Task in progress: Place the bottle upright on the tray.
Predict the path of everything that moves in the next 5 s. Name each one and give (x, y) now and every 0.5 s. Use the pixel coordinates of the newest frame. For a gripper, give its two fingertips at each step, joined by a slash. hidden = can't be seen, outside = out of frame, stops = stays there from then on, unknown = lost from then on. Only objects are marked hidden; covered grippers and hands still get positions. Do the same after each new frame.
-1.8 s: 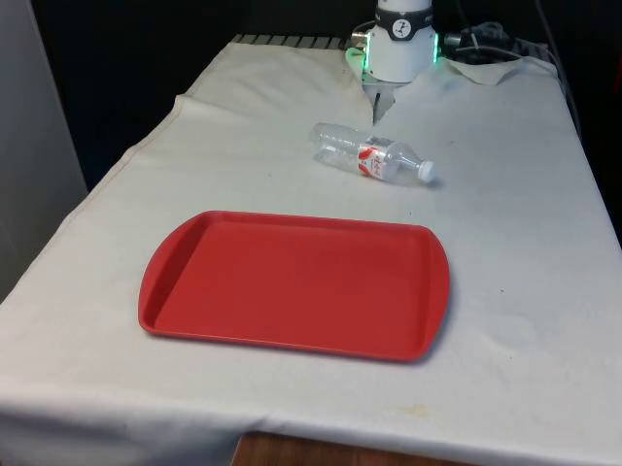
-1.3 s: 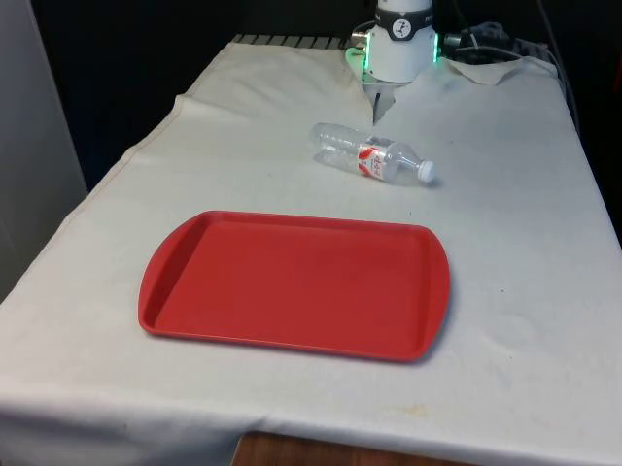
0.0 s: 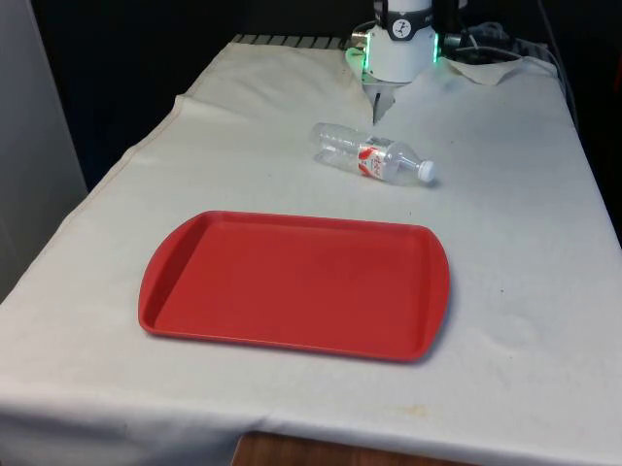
black two-finger gripper: (385, 26)/(451, 27) (383, 37)/(449, 37) (381, 49)/(446, 47) (379, 60)/(443, 56) (378, 68)/(440, 61) (377, 73)/(436, 64) (377, 77)/(433, 65) (380, 80)/(432, 66) (382, 83)/(431, 66) stops

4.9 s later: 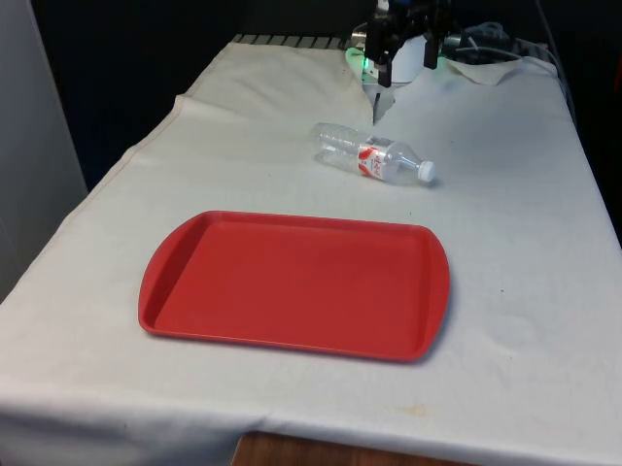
black two-finger gripper: (384, 85)/(430, 67) (386, 86)/(429, 66) (387, 87)/(427, 66) (389, 88)/(425, 65) (391, 90)/(423, 66) (391, 94)/(421, 69) (389, 99)/(420, 74) (388, 104)/(418, 78) (387, 105)/(416, 79) (381, 115)/(410, 90) (372, 126)/(402, 102)

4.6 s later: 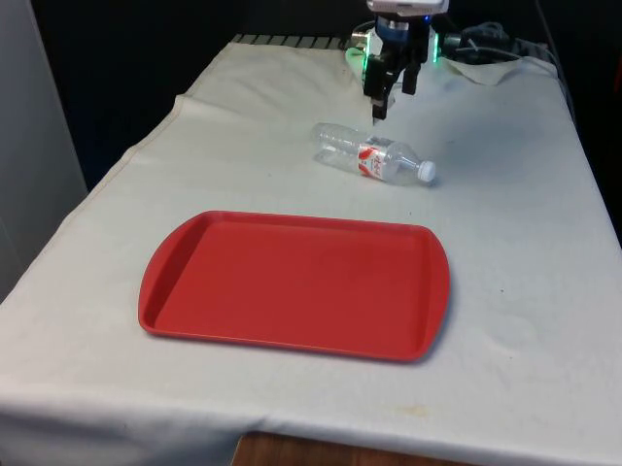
black two-finger gripper: (379, 117)/(408, 93) (370, 128)/(400, 104) (365, 136)/(396, 113) (363, 145)/(394, 121) (363, 145)/(394, 121) (363, 146)/(394, 122) (361, 151)/(392, 128) (358, 154)/(390, 131) (357, 153)/(389, 130) (353, 152)/(384, 127) (354, 151)/(384, 125)

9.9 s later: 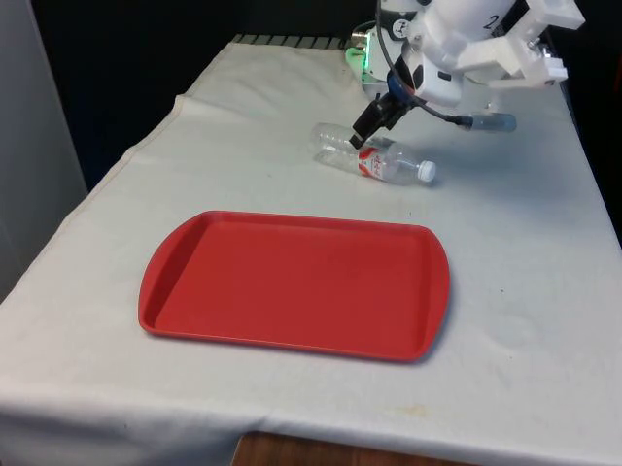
black two-finger gripper: (355, 146)/(386, 127) (356, 148)/(387, 129) (356, 152)/(385, 133) (356, 156)/(383, 136) (357, 158)/(384, 137) (362, 159)/(388, 138) (363, 157)/(389, 137) (364, 159)/(389, 139) stops

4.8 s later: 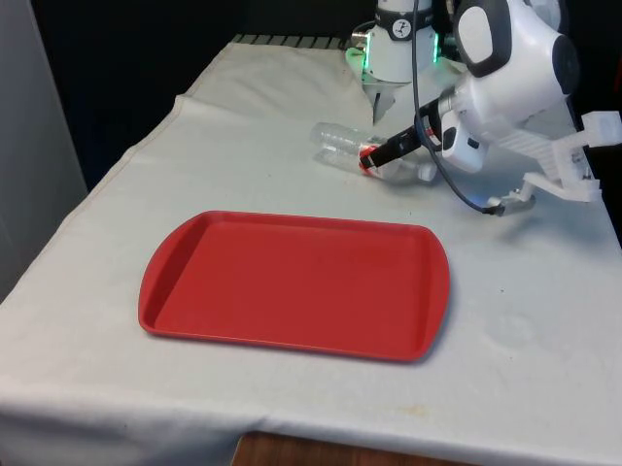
clear plastic bottle with red label: (370, 153) (370, 154) (370, 154) (371, 153) (373, 148) (374, 138) (375, 129) (374, 117) (376, 111) (383, 112) (388, 116)
black two-finger gripper: (364, 164)/(390, 143) (367, 163)/(392, 143) (368, 163)/(392, 144) (369, 163)/(390, 146) (371, 158)/(388, 144) (373, 149)/(388, 136) (375, 141)/(389, 127) (376, 126)/(389, 113) (378, 118)/(391, 105) (383, 117)/(396, 105) (388, 120)/(400, 107)

